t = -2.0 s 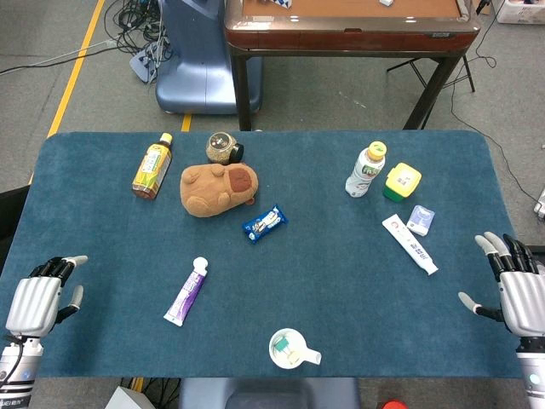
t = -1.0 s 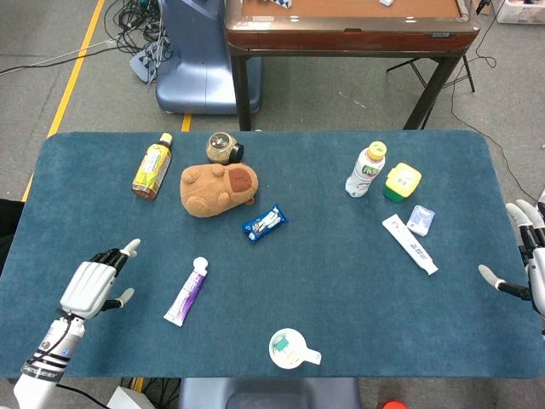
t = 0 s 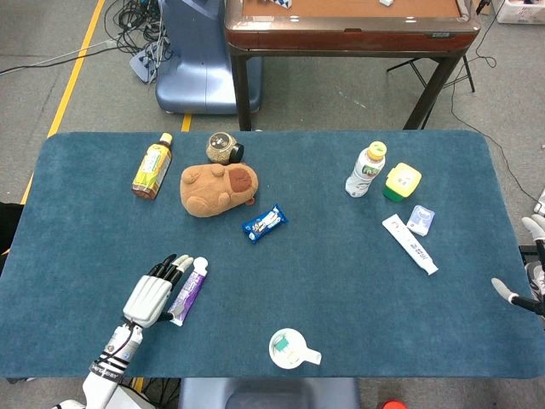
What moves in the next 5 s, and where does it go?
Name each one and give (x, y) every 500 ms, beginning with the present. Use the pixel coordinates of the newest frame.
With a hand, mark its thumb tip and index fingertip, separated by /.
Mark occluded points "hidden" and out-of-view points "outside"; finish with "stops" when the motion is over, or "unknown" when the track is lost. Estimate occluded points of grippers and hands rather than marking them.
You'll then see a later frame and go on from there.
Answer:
purple toothpaste tube: (186, 293) (187, 289) (182, 283) (173, 279) (169, 277) (169, 277) (169, 275) (173, 273) (186, 258) (204, 255) (214, 257)
left robot hand: (182, 308)/(192, 259) (184, 302)/(194, 259) (178, 294)/(188, 256) (168, 291)/(179, 256) (169, 289)/(178, 264) (169, 284)/(176, 265) (169, 281)/(175, 266) (172, 278)/(176, 265) (186, 263)/(189, 250) (202, 260)/(206, 247) (212, 262)/(216, 248)
right robot hand: (493, 279)/(523, 219) (495, 281)/(525, 220) (496, 282)/(528, 221) (497, 283)/(528, 223) (500, 285)/(532, 225) (502, 285)/(535, 226) (502, 285)/(536, 226) (489, 283)/(517, 222) (405, 284)/(406, 227) (325, 287)/(311, 238) (278, 284)/(261, 242)

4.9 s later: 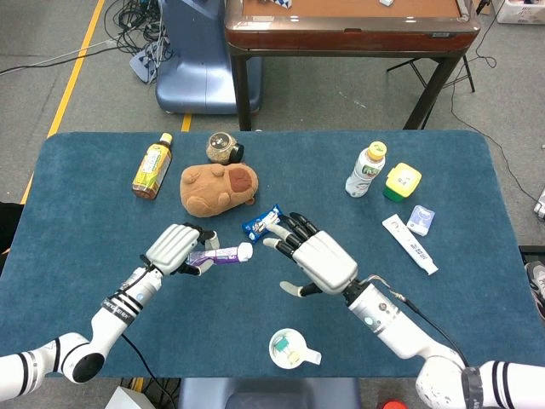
purple toothpaste tube: (214, 256) (216, 257) (216, 256) (215, 255) (214, 254) (216, 255) (223, 257) (229, 253) stops
left robot hand: (211, 262)/(215, 248) (213, 262)/(218, 249) (211, 260)/(215, 248) (207, 259)/(211, 247) (205, 258)/(209, 246) (207, 260)/(211, 248) (213, 262)/(217, 249) (219, 258)/(223, 246) (221, 257)/(225, 244) stops
right robot hand: (281, 284)/(264, 241) (264, 283)/(247, 247) (264, 282)/(248, 247) (266, 282)/(252, 247) (264, 281)/(252, 247) (265, 281)/(253, 241) (252, 285)/(242, 227) (236, 280)/(230, 217) (230, 275)/(225, 211) (226, 271)/(223, 208) (223, 270)/(220, 205)

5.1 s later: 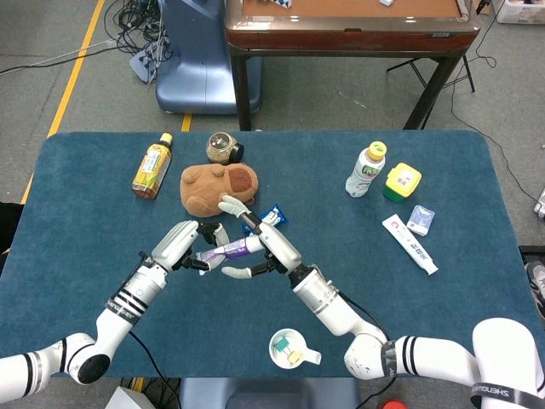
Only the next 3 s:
purple toothpaste tube: (231, 251) (229, 250) (228, 249) (224, 260) (210, 269) (200, 266) (201, 268)
left robot hand: (223, 256)/(227, 244) (223, 256)/(224, 244) (222, 254)/(224, 242) (216, 264)/(219, 254) (205, 271)/(210, 259) (184, 267)/(196, 244) (143, 258)/(152, 228)
right robot hand: (222, 269)/(219, 204) (219, 273)/(215, 206) (221, 276)/(215, 210) (239, 273)/(231, 205) (277, 258)/(272, 191) (320, 249)/(317, 186) (374, 251)/(373, 192)

